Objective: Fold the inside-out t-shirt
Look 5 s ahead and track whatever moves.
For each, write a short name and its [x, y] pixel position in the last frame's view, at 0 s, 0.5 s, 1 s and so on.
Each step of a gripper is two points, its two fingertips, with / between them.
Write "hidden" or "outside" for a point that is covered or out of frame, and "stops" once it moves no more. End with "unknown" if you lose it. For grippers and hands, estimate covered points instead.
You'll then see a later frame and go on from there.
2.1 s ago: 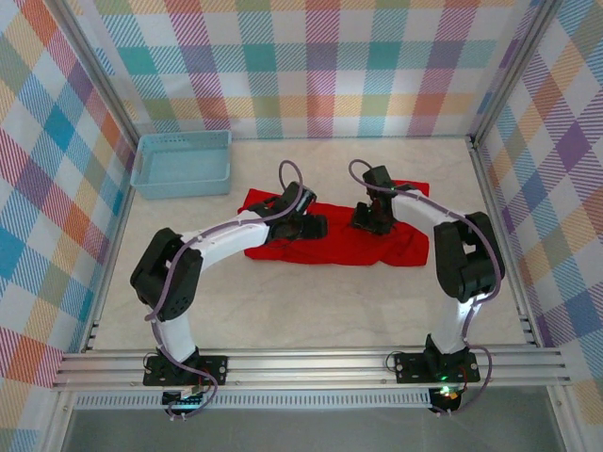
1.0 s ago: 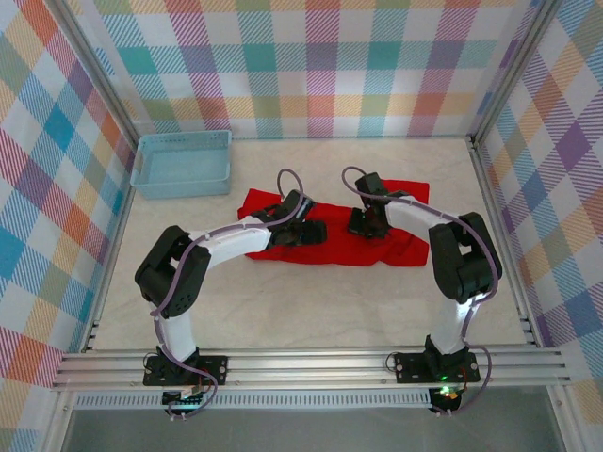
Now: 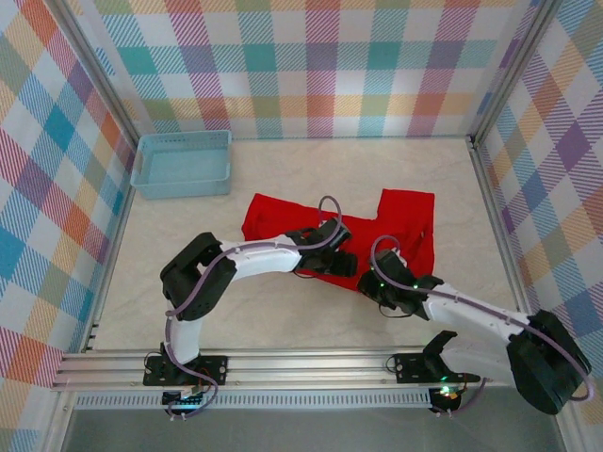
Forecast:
robot's left gripper: [332, 266]/[352, 268] [339, 263]/[359, 266] [346, 264]/[348, 265] [341, 262]/[341, 262] [337, 269]/[337, 269] [337, 268]/[337, 268] [334, 266]/[334, 266] [329, 266]/[331, 266] [336, 272]/[346, 274] [330, 274]/[341, 276] [334, 267]/[351, 271]
robot's right gripper: [362, 283]/[371, 288] [378, 262]/[390, 270] [383, 270]/[384, 270] [386, 289]/[395, 294] [366, 268]/[375, 270] [355, 267]/[367, 270] [360, 259]/[361, 259] [376, 277]/[377, 277] [370, 268]/[384, 271] [365, 272]/[374, 274] [366, 261]/[367, 261]

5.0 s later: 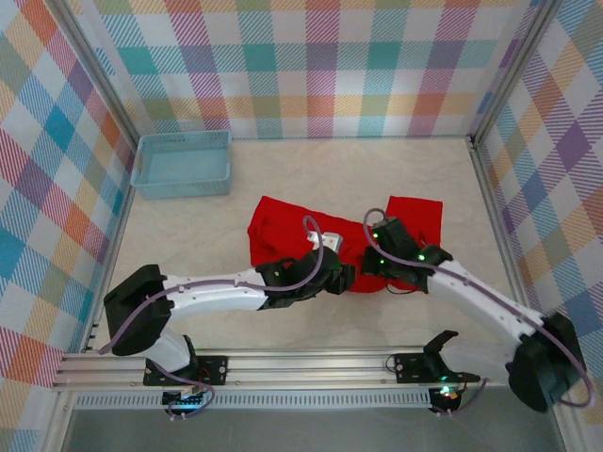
robot's left gripper: [334, 266]/[351, 270] [348, 274]/[364, 277] [351, 276]/[352, 276] [346, 281]/[346, 281] [347, 282]/[348, 282] [348, 278]/[349, 278] [336, 267]/[338, 267] [323, 272]/[339, 275] [337, 280]/[351, 283] [339, 279]/[340, 279] [338, 288]/[338, 288]
robot's right gripper: [366, 261]/[367, 261] [372, 286]/[373, 286] [378, 285]/[378, 285] [375, 278]/[386, 280] [371, 283]/[374, 283] [365, 284]/[378, 284] [367, 274]/[368, 274] [363, 283]/[363, 283] [361, 280]/[362, 280] [372, 282]/[372, 282] [377, 280]/[385, 282]

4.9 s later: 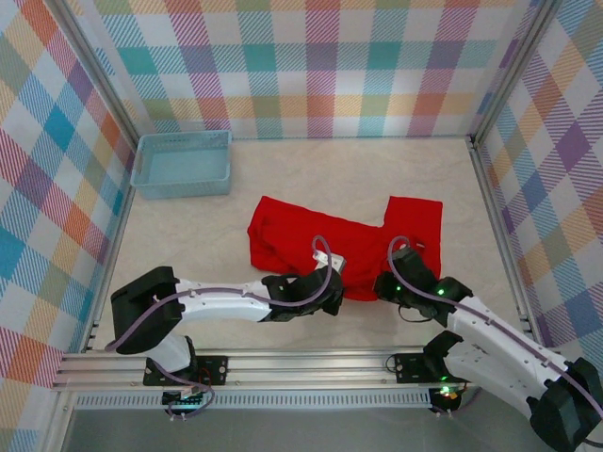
robot's left gripper: [338, 288]/[339, 288] [340, 286]/[340, 286] [340, 286]/[340, 286] [328, 257]/[329, 257] [329, 269]/[329, 269] [327, 277]/[327, 277] [323, 294]/[336, 299] [332, 286]/[345, 290] [334, 289]/[334, 289] [340, 285]/[340, 285] [339, 284]/[339, 284]
robot's right gripper: [378, 284]/[384, 286] [359, 294]/[368, 293] [357, 290]/[359, 290] [355, 277]/[356, 277] [349, 295]/[360, 292] [346, 294]/[360, 290] [351, 281]/[352, 281] [353, 277]/[354, 277] [369, 273]/[370, 273] [364, 270]/[375, 271] [355, 290]/[365, 290]

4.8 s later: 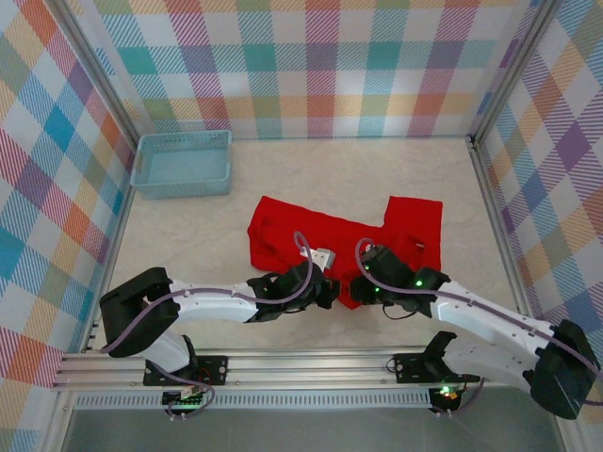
robot's left gripper: [339, 284]/[339, 284] [339, 284]/[339, 284] [331, 271]/[331, 271] [312, 276]/[327, 281] [322, 275]/[342, 287] [327, 285]/[329, 286] [329, 278]/[329, 278] [333, 277]/[333, 277] [334, 277]/[334, 277] [322, 259]/[331, 260] [248, 247]/[264, 242]
robot's right gripper: [354, 289]/[364, 288] [354, 290]/[361, 290] [369, 276]/[370, 276] [361, 283]/[361, 283] [359, 284]/[360, 284] [363, 285]/[364, 285] [357, 282]/[369, 281] [359, 299]/[377, 297] [359, 297]/[371, 298] [385, 276]/[385, 276] [415, 244]/[416, 244]

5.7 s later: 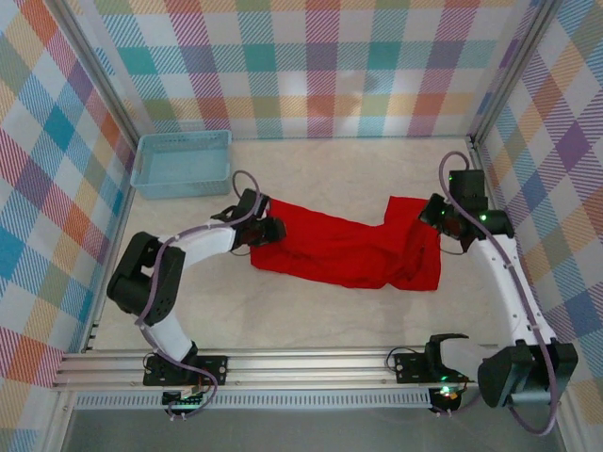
red t-shirt: [353, 246] [353, 245] [353, 245] [353, 243] [352, 243] [352, 243] [352, 243] [352, 232] [352, 198] [361, 210] [355, 156]
robot's left gripper: [271, 234]/[281, 231] [269, 213]/[282, 209] [279, 235]/[285, 233] [280, 222]/[280, 222] [269, 213]/[273, 212] [277, 218]/[288, 216] [285, 214]/[290, 213] [265, 190]/[266, 190] [185, 161]/[185, 161] [185, 135]/[185, 135] [226, 101]/[226, 101]
robot's right gripper: [431, 212]/[432, 213] [441, 199]/[442, 199] [442, 198]/[442, 198] [449, 197]/[449, 198] [452, 200]/[453, 201] [451, 203]/[452, 203] [450, 205]/[451, 205] [461, 189]/[461, 190] [528, 154]/[529, 155] [538, 119]/[539, 120] [485, 82]/[486, 82]

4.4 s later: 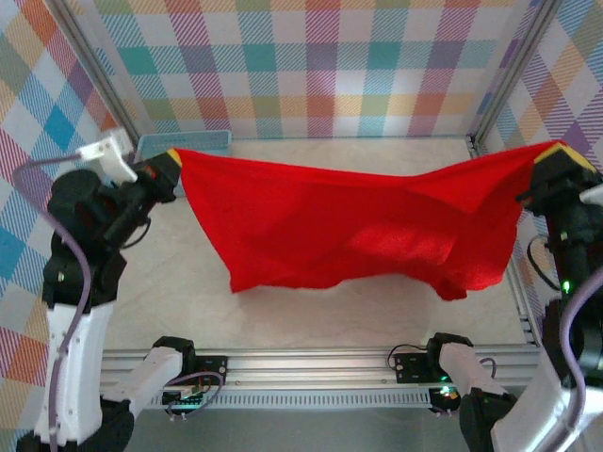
red t-shirt: [363, 221] [356, 167] [349, 112] [342, 155] [335, 224] [334, 237] [333, 230] [332, 227] stops
robot's left gripper: [175, 151]/[175, 151] [223, 120]/[223, 120] [202, 50]/[202, 49] [227, 192]/[227, 192] [224, 278]/[224, 278] [221, 280]/[222, 280] [224, 250]/[224, 249] [217, 243]/[227, 236] [236, 253]/[255, 245] [245, 267]/[263, 258] [235, 264]/[253, 254]
robot's right gripper: [555, 141]/[556, 141] [481, 100]/[482, 101] [505, 39]/[506, 39] [458, 175]/[459, 175] [445, 273]/[445, 274] [440, 267]/[441, 267] [438, 227]/[438, 227] [418, 198]/[426, 206] [416, 234]/[431, 245] [406, 255]/[420, 267] [420, 254]/[434, 268]

